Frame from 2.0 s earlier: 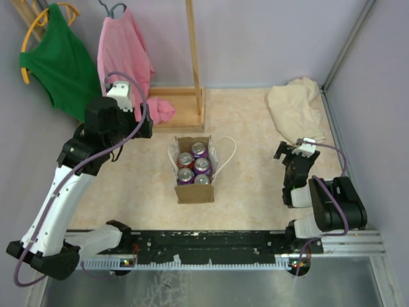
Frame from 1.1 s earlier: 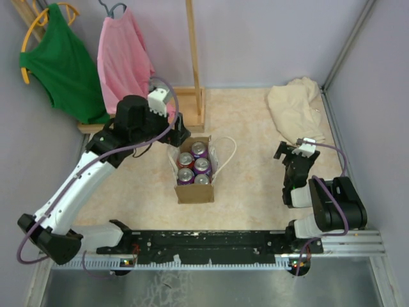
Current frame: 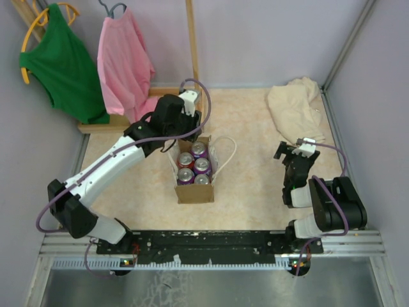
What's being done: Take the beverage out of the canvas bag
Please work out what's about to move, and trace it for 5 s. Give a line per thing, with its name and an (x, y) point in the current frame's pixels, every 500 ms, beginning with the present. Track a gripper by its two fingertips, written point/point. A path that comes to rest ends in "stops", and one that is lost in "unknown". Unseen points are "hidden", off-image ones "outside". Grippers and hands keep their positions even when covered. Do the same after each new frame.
purple soda can: (199, 153) (199, 153) (199, 153) (199, 153) hidden hidden hidden hidden (195, 136) (176, 116) (148, 127)
robot's left gripper: (191, 128)/(202, 132) (189, 142)/(204, 147) (189, 145)/(205, 150) (190, 147)/(207, 153) (191, 150)/(206, 155) (191, 150)/(206, 155) (191, 150)/(205, 154) (187, 144)/(201, 149) (187, 127)/(202, 133) (172, 102)/(190, 108) (131, 116)/(150, 118)

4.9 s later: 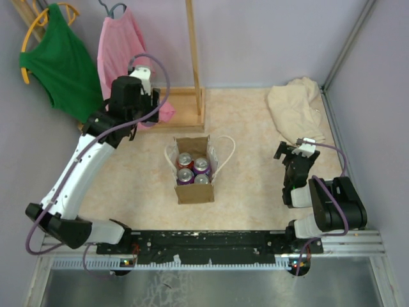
purple soda can: (148, 116) (148, 150) (150, 167) (147, 163) stops
robot's left gripper: (139, 106)/(157, 109) (138, 145)/(155, 147) (141, 161)/(157, 161) (138, 160)/(153, 157) (137, 161)/(152, 158) (132, 154)/(154, 150) (135, 112)/(156, 112) (180, 130)/(196, 140) (180, 141)/(197, 151) (177, 148)/(192, 156) (179, 155)/(194, 163)

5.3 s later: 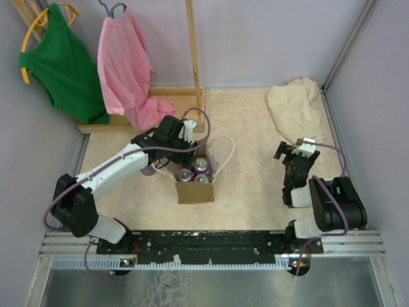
red soda can: (185, 163) (185, 163) (185, 163) (185, 163) (185, 163) (185, 163) (185, 163) (185, 163) (185, 161) (185, 154) (187, 143)
robot's left gripper: (180, 156)/(195, 164) (174, 150)/(193, 159) (179, 142)/(196, 153) (182, 149)/(198, 161) (178, 150)/(194, 162) (176, 150)/(191, 162) (180, 155)/(193, 167) (181, 158)/(192, 168) (180, 157)/(192, 167) (178, 148)/(190, 157) (173, 128)/(188, 138)

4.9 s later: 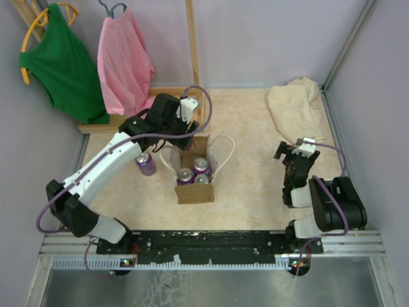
red soda can: (187, 143) hidden hidden hidden (128, 147) (131, 142) (149, 137) (158, 146) (162, 155) (163, 155) (162, 152)
robot's left gripper: (176, 131)/(190, 141) (163, 115)/(180, 123) (137, 117)/(156, 123) (119, 134)/(137, 137) (117, 143)/(134, 143) (117, 133)/(135, 133) (138, 127)/(154, 128) (156, 144)/(171, 147) (157, 152)/(172, 155) (156, 150)/(171, 153) (155, 146)/(170, 148)

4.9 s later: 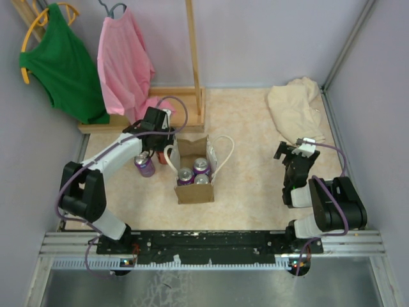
purple soda can: (201, 168) (201, 168) (201, 168) (201, 168) (201, 168) (201, 168) (201, 168) (201, 168) (201, 168) (201, 168) (201, 160)
robot's left gripper: (155, 146)/(170, 149) (153, 145)/(170, 148) (149, 143)/(170, 146) (156, 114)/(178, 121) (182, 131)/(199, 146) (187, 146)/(201, 162) (193, 153)/(206, 168) (196, 159)/(209, 173) (197, 162)/(207, 172) (197, 162)/(207, 172) (196, 151)/(207, 162)

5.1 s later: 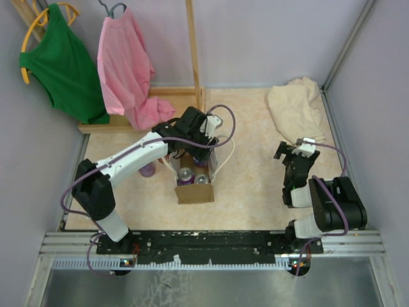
purple soda can: (201, 157) (197, 137) (186, 129) (156, 125) (152, 148) (157, 168) (162, 168) (161, 172) stops
robot's left gripper: (197, 147)/(208, 158) (196, 120)/(209, 131) (181, 115)/(196, 125) (148, 111)/(166, 118) (141, 140)/(159, 144) (148, 160)/(164, 162) (154, 161)/(169, 163) (154, 165)/(169, 167) (154, 165)/(170, 166) (154, 166)/(169, 167) (152, 158)/(171, 160)

